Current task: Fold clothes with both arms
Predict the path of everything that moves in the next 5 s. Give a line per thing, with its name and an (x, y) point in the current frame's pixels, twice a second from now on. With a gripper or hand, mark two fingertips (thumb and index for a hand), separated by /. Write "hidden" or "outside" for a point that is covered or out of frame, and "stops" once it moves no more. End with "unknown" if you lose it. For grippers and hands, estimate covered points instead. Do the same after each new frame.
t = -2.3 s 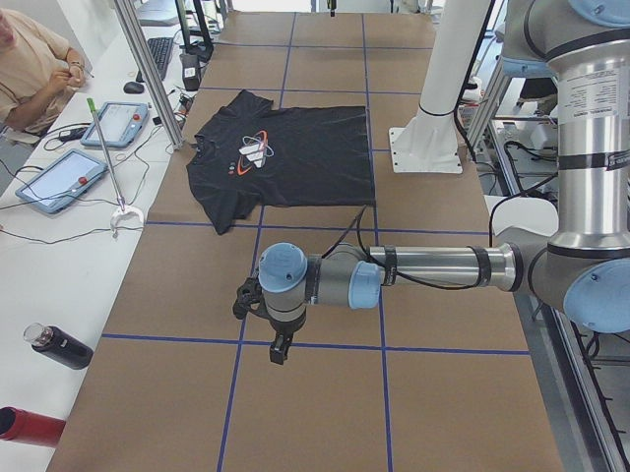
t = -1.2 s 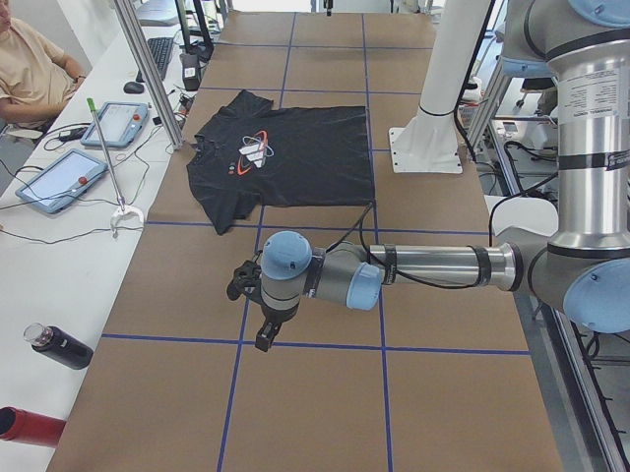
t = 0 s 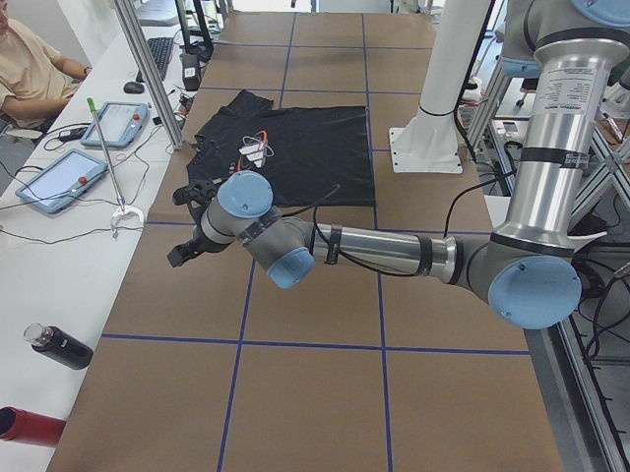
robot's left gripper: (181, 262)/(215, 247) (187, 247)/(218, 231) (197, 240)/(224, 222) (203, 237)/(229, 218) stops
robot's right gripper: (292, 8)/outside (278, 26)/(274, 17) (258, 60)/(258, 50) (247, 81)/(248, 71) (244, 91)/(245, 82) (245, 93)/(245, 88) (245, 92)/(245, 90) (243, 90)/(243, 90) (241, 86)/(241, 86) (242, 102)/(242, 102) (244, 121)/(244, 121)

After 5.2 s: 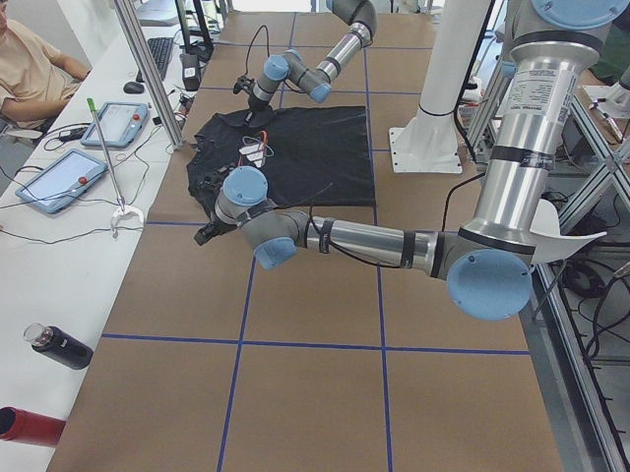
hand on the left: outside outside outside (24, 37)/(29, 32) (5, 25)/(8, 18) outside outside outside outside outside outside
robot's left gripper: (205, 239)/(231, 221) (205, 239)/(231, 220) (202, 229)/(220, 208) (204, 229)/(216, 208) (211, 236)/(218, 216) (216, 235)/(221, 222) (219, 229)/(220, 226) (218, 214)/(218, 214) (222, 187)/(222, 186) (236, 163)/(236, 163) (232, 162)/(232, 162)
robot's right gripper: (245, 126)/(245, 126) (245, 130)/(247, 126) (241, 112)/(246, 99) (252, 83)/(254, 71) (259, 70)/(260, 58) stops

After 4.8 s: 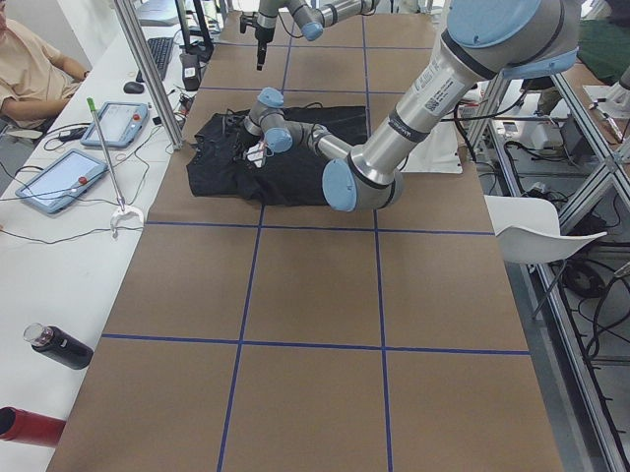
robot's left gripper: (234, 162)/(234, 162) (232, 161)/(232, 160) (239, 162)/(243, 147) (271, 161)/(280, 142) (318, 177)/(325, 157) (355, 197)/(358, 176) (366, 206)/(368, 187) (367, 204)/(368, 194) (368, 201)/(368, 197) stops
robot's right gripper: (259, 70)/(259, 58) (259, 71)/(260, 59) (262, 70)/(263, 59) (290, 79)/(292, 69) (329, 87)/(330, 77) (345, 84)/(345, 74) (346, 84)/(346, 74) (346, 85)/(346, 75) (346, 85)/(346, 75) (346, 85)/(346, 75) (351, 91)/(351, 80)

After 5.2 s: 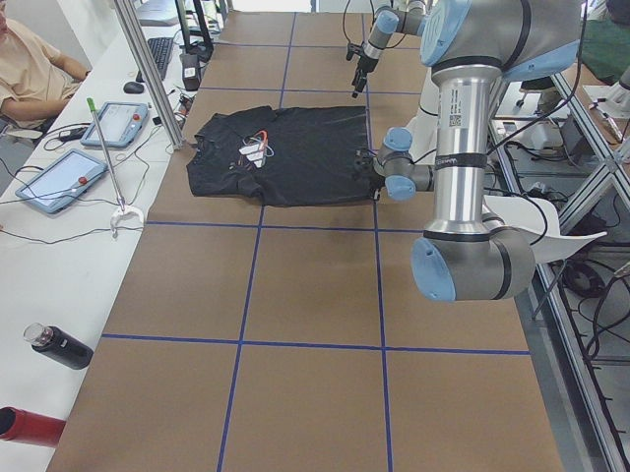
black T-shirt: (282, 154) (282, 154) (282, 154) (282, 154) (282, 154) (283, 153) (295, 150) (316, 145) (316, 148) (308, 149) (298, 150)
robot's left gripper: (369, 197)/(369, 197) (369, 192)/(369, 191) (370, 192)/(370, 191) (370, 191)/(370, 191) (370, 191)/(370, 191) (372, 185)/(372, 185) (383, 159)/(383, 159) (402, 132)/(402, 131) (385, 137)/(385, 137) (316, 150)/(317, 150) (285, 155)/(285, 155)
robot's right gripper: (353, 97)/(353, 86) (358, 106)/(357, 94) (363, 109)/(362, 102) (364, 110)/(363, 104) (363, 108)/(363, 107) (360, 104)/(360, 104) (367, 81)/(367, 81) (396, 62)/(396, 62) (379, 59)/(379, 59) (343, 69)/(343, 68) (312, 64)/(312, 64)

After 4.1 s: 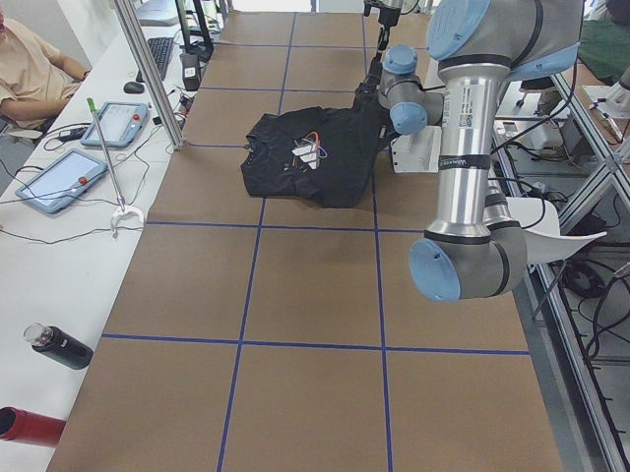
black T-shirt: (316, 148) (305, 149) (297, 150) (292, 150) (291, 150) (289, 151) (287, 154) stops
robot's left gripper: (367, 141)/(367, 141) (305, 152)/(305, 152) (278, 156)/(279, 156) (257, 171)/(257, 171) (247, 187)/(247, 187) (244, 192)/(244, 192) (241, 189)/(242, 188) (239, 188)/(249, 174) (265, 194)/(277, 177) (305, 206)/(315, 186) (321, 206)/(328, 189)
robot's right gripper: (370, 62)/(370, 62) (335, 67)/(335, 66) (304, 65)/(304, 64) (280, 74)/(281, 74) (269, 82)/(269, 81) (263, 84)/(263, 84) (261, 84)/(262, 83) (259, 85)/(264, 75) (266, 81)/(271, 70) stops

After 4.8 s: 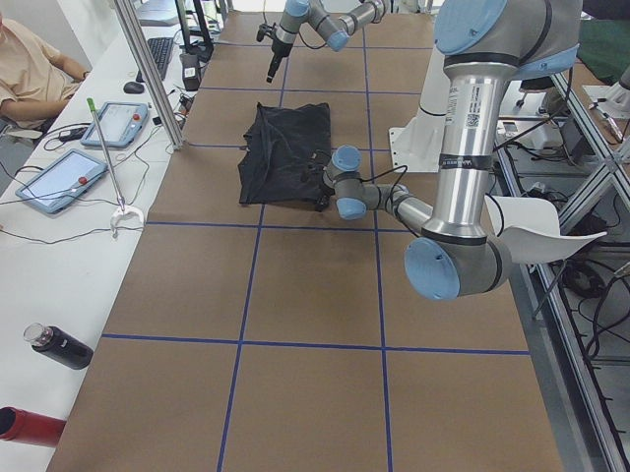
black T-shirt: (286, 155) (285, 156) (284, 157) (280, 160) (265, 172) (251, 183) stops
robot's left gripper: (317, 207)/(326, 188) (324, 202)/(327, 194) (322, 199)/(323, 198) (280, 221)/(280, 221) (209, 228)/(209, 227) (183, 221)/(189, 217) (173, 235)/(194, 221) (177, 237)/(197, 222) stops
robot's right gripper: (269, 82)/(273, 71) (269, 82)/(273, 71) (270, 84)/(274, 73) (272, 86)/(276, 75) (274, 88)/(278, 77) (276, 91)/(280, 80) (265, 107)/(271, 97) (259, 135)/(267, 126) (267, 146)/(274, 138) (271, 149)/(277, 142) (274, 148)/(275, 146)

